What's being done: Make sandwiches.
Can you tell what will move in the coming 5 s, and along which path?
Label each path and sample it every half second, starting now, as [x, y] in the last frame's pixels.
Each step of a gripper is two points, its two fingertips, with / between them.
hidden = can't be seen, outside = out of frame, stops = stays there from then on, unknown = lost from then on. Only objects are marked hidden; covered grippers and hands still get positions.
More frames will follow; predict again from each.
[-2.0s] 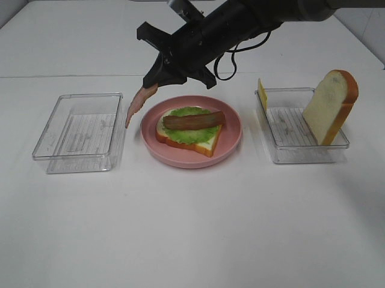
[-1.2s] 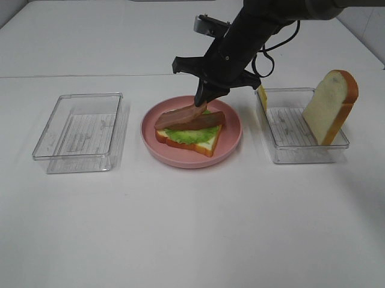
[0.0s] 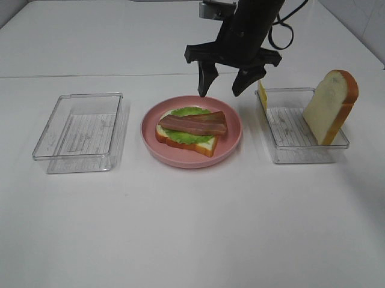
yellow cheese slice: [262, 101] [262, 101] [262, 101] [262, 101] [263, 101] [255, 95] [230, 78] [198, 68] [161, 95] [165, 111] [178, 115]
black robot gripper: [202, 97]/[236, 96] [242, 75]/[277, 72] [246, 81]/[279, 80] [246, 94]/[274, 93] [253, 100]/[268, 99] [252, 95]/[255, 95] [228, 76]/[231, 76] [195, 64]/[199, 64] [158, 91]/[162, 92] [168, 107]/[172, 107] [187, 109]/[190, 110]

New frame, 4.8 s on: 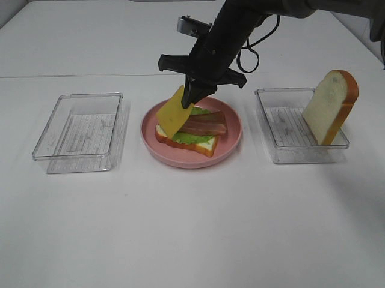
yellow cheese slice: [174, 112] [183, 119] [188, 125] stops
white bread slice: [330, 107] [330, 107] [330, 107] [330, 107] [330, 107] [330, 107] [330, 107] [330, 107] [329, 107] [329, 104] [301, 70]
black robot gripper: [184, 107]/[187, 108] [192, 110]/[197, 111] [189, 100]/[221, 98] [236, 75]/[272, 76] [283, 51]/[322, 53] [326, 30]/[369, 33] [318, 50]/[360, 54] [324, 70]/[355, 71] [333, 90]/[350, 88] [335, 95]/[348, 92] [311, 60]/[324, 61]

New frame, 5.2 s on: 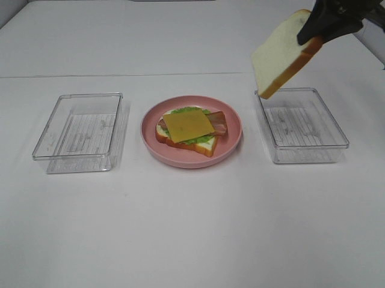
white bread slice: [287, 53] [250, 71] [212, 88] [182, 103] [183, 106] [184, 109] [186, 113] [187, 114] [188, 116] stops
black robot gripper: [299, 43]/[313, 46] [262, 63]/[274, 68] [224, 83]/[235, 90] [194, 99]/[204, 109] [195, 102]/[204, 112] [194, 104]/[205, 117] [189, 101]/[211, 126] [191, 104]/[217, 128] outside outside outside

